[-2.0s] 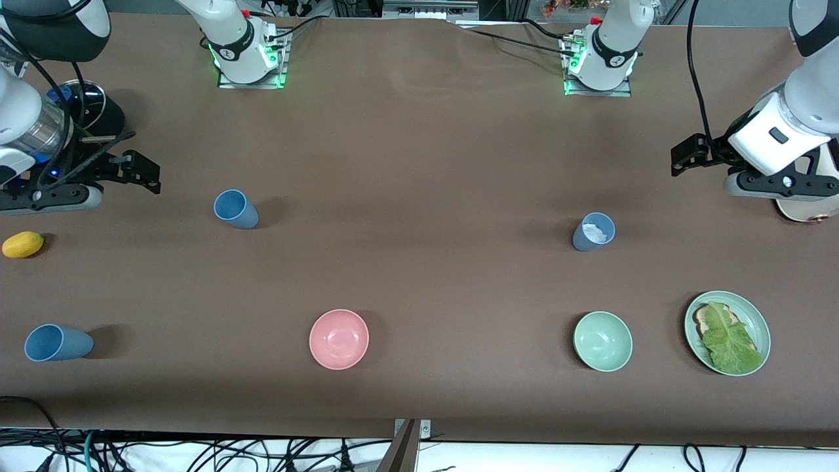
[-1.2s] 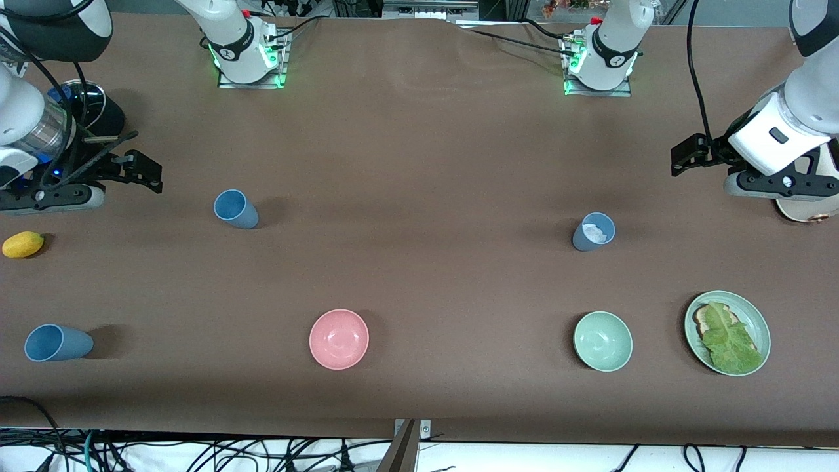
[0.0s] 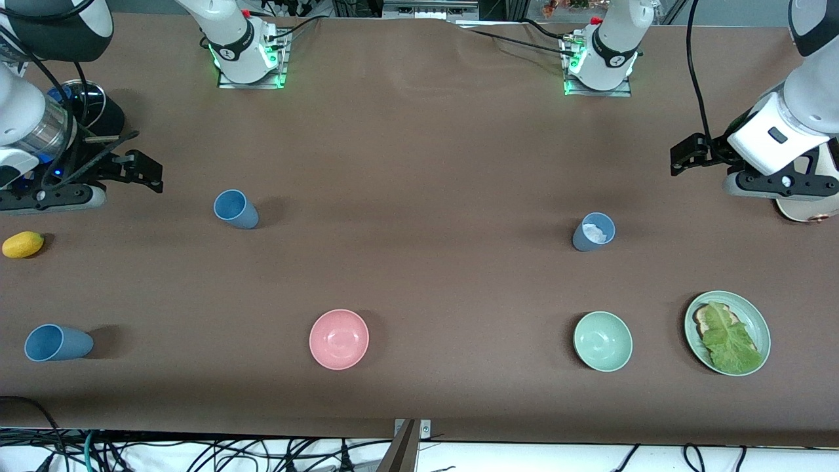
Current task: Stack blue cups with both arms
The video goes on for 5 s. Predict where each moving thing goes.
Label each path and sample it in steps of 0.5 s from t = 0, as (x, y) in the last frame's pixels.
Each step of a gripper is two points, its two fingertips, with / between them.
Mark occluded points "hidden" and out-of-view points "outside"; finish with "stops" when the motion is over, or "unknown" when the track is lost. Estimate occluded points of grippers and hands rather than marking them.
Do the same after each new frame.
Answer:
blue cup with white inside: (594, 232) (594, 232) (594, 232) (594, 232) (594, 232) (594, 232) (583, 231) (545, 224) (460, 207) (454, 215) (454, 215)
robot's left gripper: (674, 170)/(726, 174) (674, 170)/(726, 174) (674, 170)/(726, 174) (657, 187)/(704, 191) (625, 221)/(666, 227) (600, 229)/(628, 237) (601, 231)/(603, 232) (557, 226)/(557, 226) (472, 205)/(473, 205) (463, 214)/(472, 215) (471, 216)/(508, 220)
robot's right gripper: (107, 193)/(159, 188) (107, 192)/(159, 188) (113, 192)/(165, 187) (113, 192)/(165, 187) (113, 192)/(164, 187) (112, 193)/(164, 188) (110, 194)/(162, 190) (114, 199)/(165, 195) (121, 194)/(171, 189) (171, 203)/(215, 196) (199, 211)/(237, 204)

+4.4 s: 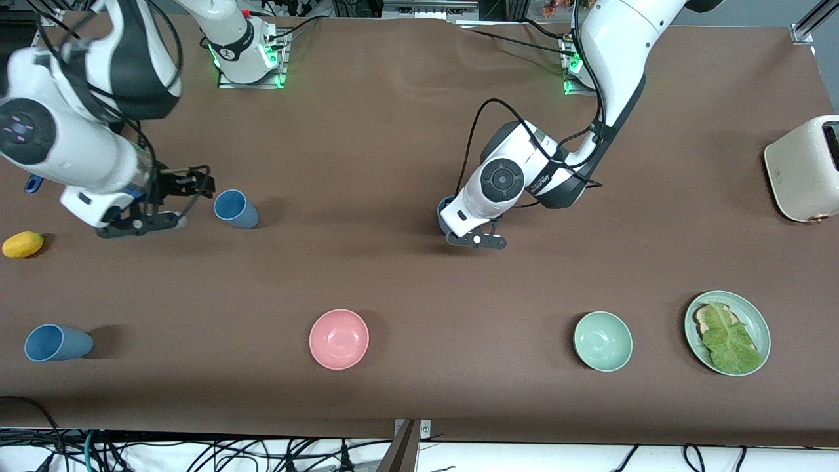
blue cup: (236, 208) (236, 208) (236, 208) (236, 209) (235, 209) (253, 208) (297, 203) (340, 198) (379, 194) (414, 190) (450, 186)
robot's left gripper: (465, 213)/(470, 214) (464, 216)/(496, 220) (563, 208)/(608, 215) (667, 185)/(719, 194) (655, 168)/(705, 177) (664, 164)/(714, 172) (681, 153)/(732, 160) (663, 177)/(712, 184) (671, 178)/(721, 184) (667, 178)/(717, 185) (661, 179)/(711, 186)
robot's right gripper: (163, 199)/(207, 193) (199, 212)/(237, 205) (177, 210)/(214, 202) (189, 207)/(223, 199) (204, 210)/(219, 207) (215, 210)/(216, 210) (231, 212)/(233, 212) (303, 199)/(305, 199) (378, 176)/(380, 176) (428, 176)/(430, 177) (437, 177)/(438, 178)

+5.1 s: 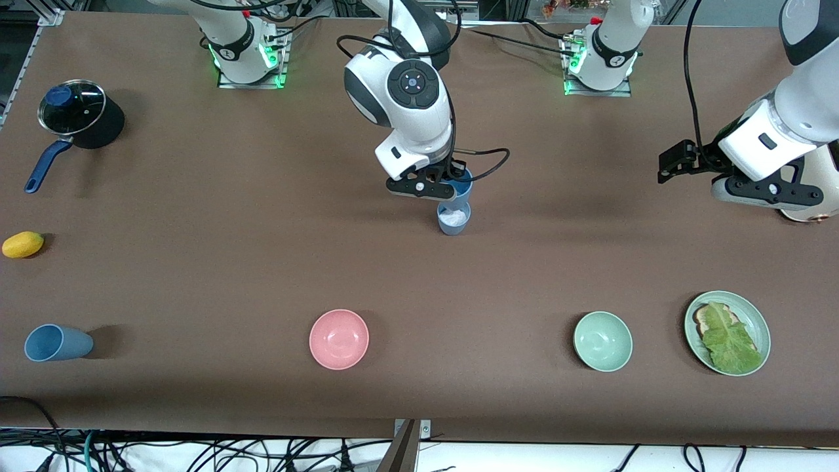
blue cup: (456, 185) (456, 192) (455, 200) (456, 206) stops
robot's right gripper: (435, 178)/(437, 179) (437, 179)/(439, 180) (438, 186)/(440, 186) (434, 194)/(436, 194) (415, 197)/(444, 202) (324, 221)/(368, 222) (192, 203)/(241, 201) (128, 164)/(178, 162) (115, 165)/(166, 165) (105, 168)/(156, 168) (109, 171)/(160, 170)

